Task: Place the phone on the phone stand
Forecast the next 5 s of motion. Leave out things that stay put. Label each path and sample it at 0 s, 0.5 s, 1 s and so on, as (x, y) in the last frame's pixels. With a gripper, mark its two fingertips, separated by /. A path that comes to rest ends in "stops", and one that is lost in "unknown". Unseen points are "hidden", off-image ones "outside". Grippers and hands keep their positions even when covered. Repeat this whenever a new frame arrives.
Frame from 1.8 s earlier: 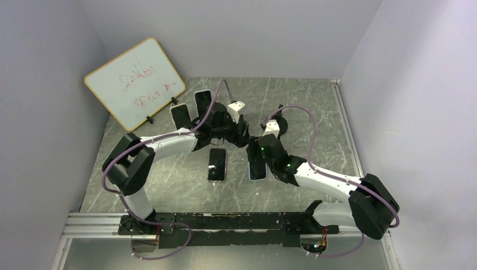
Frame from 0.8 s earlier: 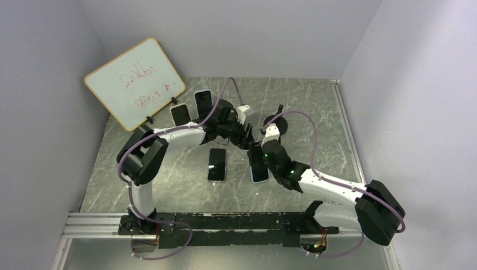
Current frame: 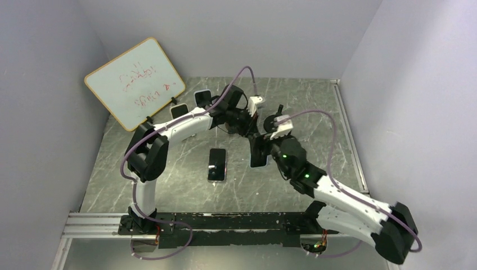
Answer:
phone with light blue case: (259, 151) (230, 116) (232, 109) (234, 112) (235, 116) stops
robot's left gripper: (260, 137)/(260, 138) (230, 100)/(230, 101) (235, 96)/(235, 97) (235, 100)/(235, 101) (236, 104)/(237, 105) (234, 105)/(235, 105) (229, 97)/(231, 107) (209, 61)/(221, 79) (182, 77)/(201, 85) (184, 97)/(202, 100) (188, 99)/(205, 102)
robot's right gripper: (249, 136)/(271, 130) (266, 123)/(289, 118) (256, 128)/(277, 122) (253, 130)/(274, 123) (251, 131)/(272, 123) (249, 132)/(270, 124) (243, 136)/(263, 129) (224, 149)/(244, 141) (208, 158)/(228, 153) (208, 162)/(229, 158) (205, 168)/(226, 163)

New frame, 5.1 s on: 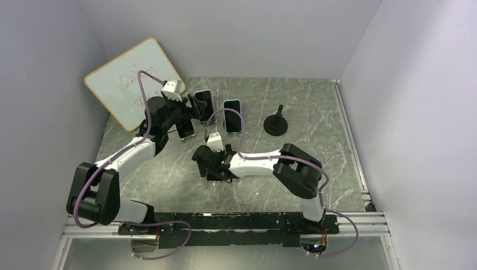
phone with pink case: (217, 164) (217, 164) (220, 165) (224, 165) (228, 163) (226, 159) (224, 153) (223, 137) (221, 130) (219, 126) (222, 128)
robot's left gripper: (188, 99)/(206, 102) (190, 110)/(207, 113) (196, 126)/(211, 128) (208, 146)/(221, 146) (214, 154)/(225, 151) (223, 153)/(228, 151) (227, 142)/(227, 141) (222, 122)/(223, 122) (224, 120)/(225, 121) (225, 119)/(227, 121) (221, 120)/(221, 128)
robot's right gripper: (205, 169)/(225, 163) (207, 169)/(225, 165) (211, 170)/(229, 164) (214, 169)/(230, 163) (220, 165)/(236, 160) (215, 164)/(230, 157) (228, 146)/(245, 141) (228, 140)/(235, 134) (226, 140)/(230, 134) (227, 138)/(227, 137) (229, 132)/(230, 131)

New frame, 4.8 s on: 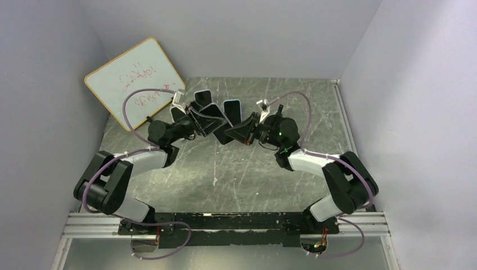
phone with pink case: (218, 124) (228, 133) (228, 138) (222, 141) (220, 138) (221, 128) (222, 126) (225, 125) (264, 107) (301, 94) (308, 97)
robot's left gripper: (226, 115)/(227, 121) (213, 116)/(217, 129) (211, 127)/(216, 141) (216, 135)/(217, 142) (217, 139)/(218, 141) (219, 124)/(219, 126) (219, 124)/(219, 125) (219, 123)/(220, 125) (234, 111)/(242, 123) (264, 124)/(276, 136) (277, 114)/(290, 125)
robot's right gripper: (225, 131)/(225, 130) (237, 136)/(237, 136) (237, 142)/(238, 141) (225, 144)/(225, 144) (224, 145)/(225, 134) (233, 137)/(237, 124) (230, 135)/(231, 122) (224, 131)/(224, 130) (274, 107)/(275, 106) (304, 102)/(305, 102) (305, 105)/(306, 105)

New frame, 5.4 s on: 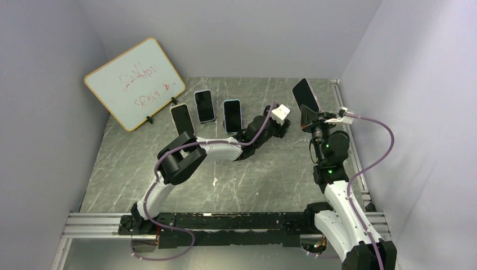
phone with pink case: (306, 98) (305, 98) (305, 97) (302, 97) (293, 98) (280, 101) (275, 103) (272, 103) (266, 107) (259, 113) (249, 125)
black round-base phone stand: (276, 123) (270, 127) (256, 137) (243, 148) (236, 150) (230, 148) stops
robot's left gripper: (280, 113)/(291, 122) (279, 114)/(285, 119) (257, 121)/(263, 125) (249, 133)/(255, 137) (225, 137)/(232, 138) (217, 138)/(239, 144) (195, 120)/(216, 128) (198, 142)/(215, 148) (215, 148)/(227, 155) (221, 137)/(231, 146) (227, 136)/(235, 145)
robot's right gripper: (304, 105)/(305, 105) (303, 105)/(304, 105) (302, 105)/(303, 105) (302, 105)/(303, 105) (292, 105)/(293, 105) (278, 109)/(279, 109) (275, 110)/(276, 109) (273, 110)/(273, 110) (267, 114)/(267, 113) (262, 117)/(262, 116) (253, 129)/(254, 129)

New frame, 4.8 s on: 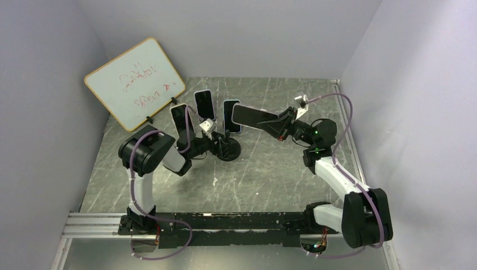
phone with pink case: (255, 118) (237, 141) (236, 142) (234, 142) (232, 142) (231, 141) (230, 141) (232, 151) (230, 151) (233, 148) (234, 148)
robot's left gripper: (225, 136)/(234, 145) (232, 140)/(233, 142) (233, 142)/(235, 144) (235, 142)/(236, 145) stops
robot's right gripper: (257, 123)/(258, 122) (242, 144)/(242, 143) (239, 144)/(239, 143) (237, 146)/(238, 145) (234, 146)/(234, 145) (232, 143)/(233, 142) (232, 145)/(233, 143) (235, 158)/(235, 157) (232, 157)/(233, 156) (235, 154)/(235, 153) (237, 144)/(247, 128)

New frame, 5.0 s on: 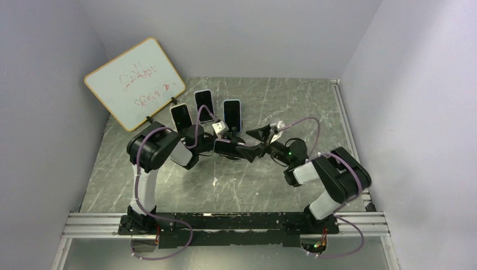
phone with pink case: (234, 148) (233, 147) (231, 144) (231, 144) (231, 144) (231, 144) (232, 143) (232, 143) (230, 142) (224, 144) (221, 143)
robot's left gripper: (238, 143)/(240, 146) (237, 142)/(239, 144) (232, 140)/(233, 142) (231, 140)/(233, 142) (231, 140)/(233, 142) (232, 140)/(233, 143) (232, 140)/(233, 142) (232, 140)/(234, 142) (232, 140)/(234, 142) (228, 142)/(230, 143) (228, 144)/(231, 145)
robot's right gripper: (236, 146)/(246, 132) (239, 133)/(259, 119) (255, 151)/(270, 132) (242, 165)/(245, 142) (236, 158)/(237, 136) (234, 157)/(236, 135) (234, 157)/(236, 135) (233, 154)/(236, 133) (231, 150)/(236, 131) (224, 153)/(233, 134) (220, 153)/(234, 138)

